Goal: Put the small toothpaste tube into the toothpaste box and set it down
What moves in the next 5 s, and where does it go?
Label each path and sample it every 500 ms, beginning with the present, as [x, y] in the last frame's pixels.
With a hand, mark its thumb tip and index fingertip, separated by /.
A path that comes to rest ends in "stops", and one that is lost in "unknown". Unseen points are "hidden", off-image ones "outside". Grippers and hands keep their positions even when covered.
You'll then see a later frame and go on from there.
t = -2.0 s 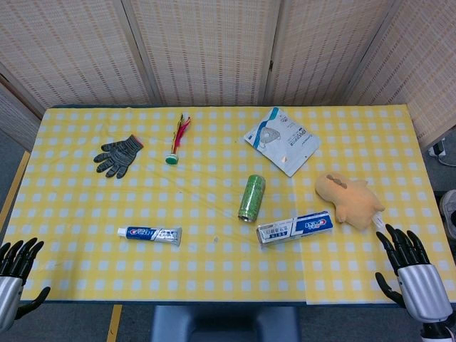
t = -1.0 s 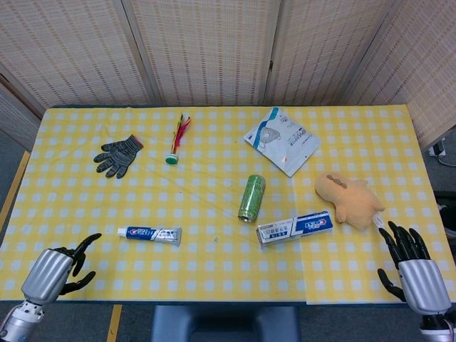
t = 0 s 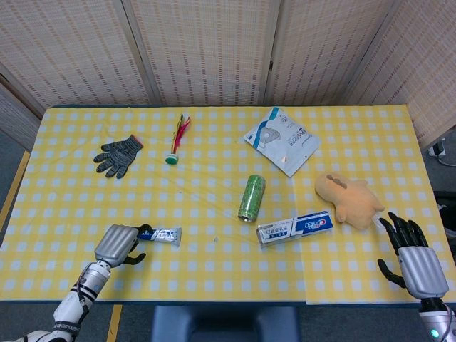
small toothpaste tube: [150, 234] [150, 234] [150, 235] [150, 236] [151, 236] [161, 236] [161, 236] [158, 235] [157, 233] [157, 230] [158, 222]
blue and silver toothpaste box: [294, 229] [294, 229] [294, 229] [294, 229] [294, 229] [294, 229] [294, 229] [294, 229] [294, 228] [290, 228] [279, 228]
left hand: [145, 254]/[152, 232] [155, 250]/[163, 229] [156, 246]/[163, 226] [157, 245]/[162, 229] [160, 242]/[163, 229] [164, 241]/[161, 221] [161, 241]/[156, 218] [156, 241]/[150, 217] [154, 239]/[147, 213] [155, 235]/[147, 209] [156, 228]/[145, 201]
right hand: [379, 259]/[380, 218] [382, 258]/[385, 216] [382, 257]/[384, 215] [381, 256]/[383, 215] [380, 256]/[382, 215] [367, 253]/[362, 213] [340, 245]/[327, 207] [316, 239]/[300, 206] [303, 236]/[290, 210] [295, 236]/[284, 214] [284, 236]/[276, 214]

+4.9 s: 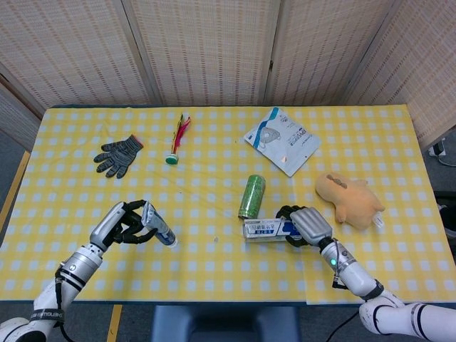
small toothpaste tube: [158, 224] [155, 214] [160, 206] [175, 199] [180, 197] [184, 197] [184, 198] [184, 199] [181, 199] [181, 204] hidden
blue and silver toothpaste box: [281, 229] [269, 221] [246, 227] [226, 231] [225, 230] [225, 227] [221, 226] [214, 227] [210, 225] [209, 224] [214, 228]
left hand: [156, 229]/[146, 203] [154, 221]/[140, 193] [158, 212]/[141, 183] [174, 206]/[157, 175] [180, 205]/[164, 174] [184, 205]/[169, 174] [184, 206]/[169, 175] [185, 208]/[170, 177] [182, 208]/[165, 178] [180, 213]/[164, 184] [191, 229]/[182, 172]
right hand: [286, 237]/[277, 215] [274, 232]/[269, 208] [252, 239]/[247, 212] [234, 242]/[227, 214] [233, 241]/[227, 214] [233, 239]/[228, 213] [229, 239]/[224, 212] [222, 239]/[217, 212] [218, 238]/[215, 210] stops

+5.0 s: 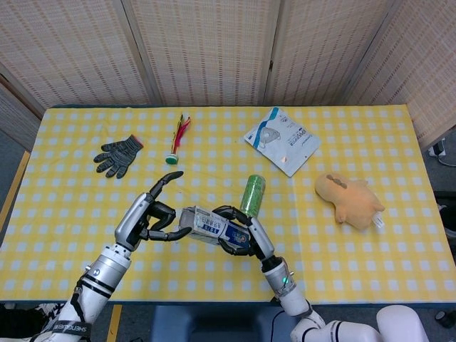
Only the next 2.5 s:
blue and silver toothpaste box: [214, 228] [217, 229] [234, 230] [245, 234] [249, 237] [249, 237]
left hand: [191, 229]/[182, 172] [181, 222]/[170, 164] [133, 222]/[130, 191] [102, 230]/[101, 195] [90, 234]/[88, 194] [76, 246]/[75, 201]
right hand: [219, 239]/[212, 211] [222, 240]/[216, 212] [237, 241]/[232, 214] [246, 244]/[240, 221] [253, 244]/[245, 213] [277, 241]/[269, 205]

